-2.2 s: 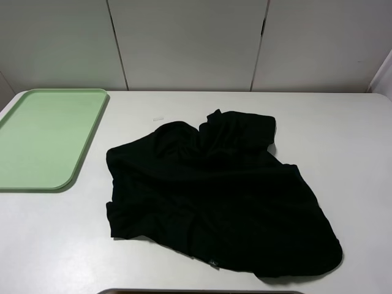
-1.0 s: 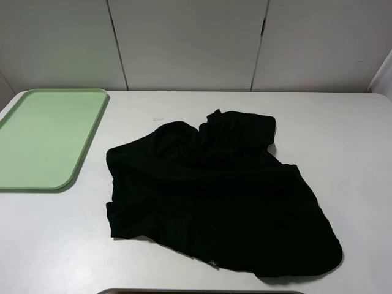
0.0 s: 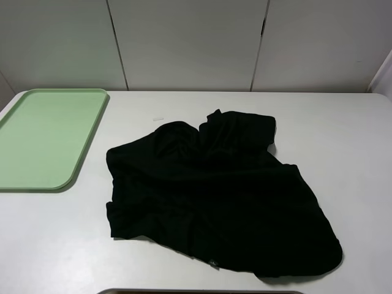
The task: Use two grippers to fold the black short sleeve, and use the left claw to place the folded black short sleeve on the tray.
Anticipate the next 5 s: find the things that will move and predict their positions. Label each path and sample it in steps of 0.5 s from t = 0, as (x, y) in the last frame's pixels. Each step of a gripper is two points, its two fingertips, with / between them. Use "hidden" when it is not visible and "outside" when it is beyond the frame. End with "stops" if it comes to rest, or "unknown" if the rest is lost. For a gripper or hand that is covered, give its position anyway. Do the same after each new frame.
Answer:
left gripper: outside outside (37, 103)/(37, 110) (66, 86)/(77, 121) (77, 92)/(90, 134) (83, 96)/(95, 137) (87, 98)/(99, 138) (91, 101)/(101, 140) (107, 127)/(110, 159) (123, 154)/(120, 176) (127, 167)/(125, 175)
right gripper: outside outside (322, 102)/(325, 110) (310, 119)/(301, 152) (300, 133)/(294, 173) (291, 147)/(290, 177) (284, 161)/(287, 181) (285, 173)/(288, 178) stops

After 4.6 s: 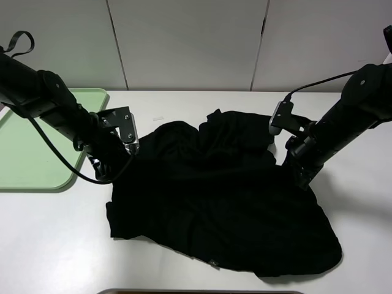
black short-sleeve shirt: (219, 194) (219, 193) (218, 191) (220, 182) (211, 149) (201, 116) (190, 122) (183, 128) (177, 136) (166, 150) (159, 160)
left gripper: (126, 158)/(123, 177) (128, 170)/(126, 174) (129, 169)/(126, 173) (131, 156)/(129, 160) outside outside (100, 104)/(97, 108) (99, 103)/(95, 106) (88, 112)/(80, 123) (70, 130)/(55, 155) (60, 143)/(43, 174)
right gripper: (284, 172)/(287, 177) (284, 171)/(286, 176) (283, 168)/(285, 173) (286, 159)/(288, 163) outside outside (282, 106)/(285, 110) (281, 107)/(284, 111) (280, 124)/(284, 127) (281, 151)/(286, 155) (282, 169)/(288, 173)

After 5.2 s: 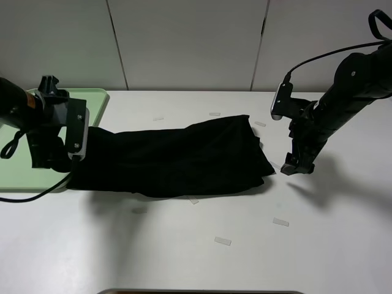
left gripper: (63, 143)/(50, 168) (54, 100)/(43, 121) (18, 52)/(12, 75) outside outside outside outside outside outside outside outside
right gripper: (282, 169)/(288, 173) (286, 132)/(292, 136) (296, 82)/(302, 87) (313, 35)/(318, 41) (334, 13)/(338, 22) (332, 35)/(336, 44) (327, 47)/(332, 56) (322, 46)/(326, 56) (312, 44)/(314, 55) (285, 63)/(289, 75) (252, 93)/(258, 105)

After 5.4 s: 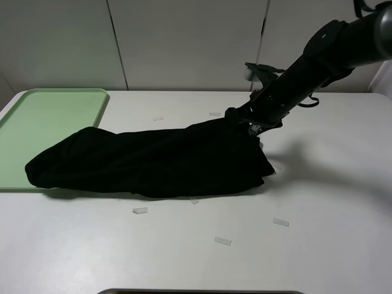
black short-sleeve shirt: (158, 160) (158, 160) (158, 160) (161, 160) (171, 161) (210, 158) (217, 155) (207, 159) (195, 162) stops
right gripper: (228, 115)/(235, 127) (238, 122)/(249, 137) (240, 123)/(253, 140) (244, 129)/(253, 141) (255, 136)/(259, 141) (286, 129)/(290, 133) (283, 116)/(288, 120) (256, 125)/(260, 128) (220, 139)/(225, 142) (203, 140)/(212, 146) (210, 116)/(224, 127)

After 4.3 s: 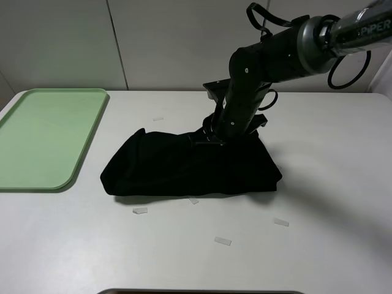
black short-sleeve shirt: (193, 163) (194, 161) (195, 159) (195, 159) (195, 160) (195, 160) (195, 160) (191, 160) (183, 162) stops
right gripper: (207, 148)/(214, 151) (195, 126)/(209, 136) (241, 97)/(255, 110) (228, 114)/(239, 124) (214, 130)/(223, 138) (212, 144)/(219, 151) (224, 155)/(230, 160) (226, 161)/(231, 166) (213, 162)/(217, 167) (202, 165)/(208, 170) (193, 166)/(200, 174)

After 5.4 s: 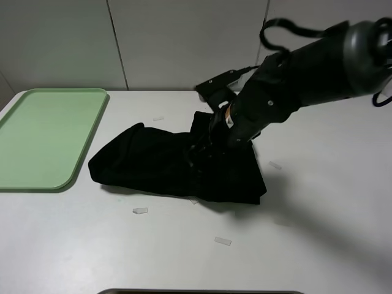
right gripper: (189, 159)/(197, 168) (236, 100)/(251, 107) outside outside outside outside outside outside outside outside outside

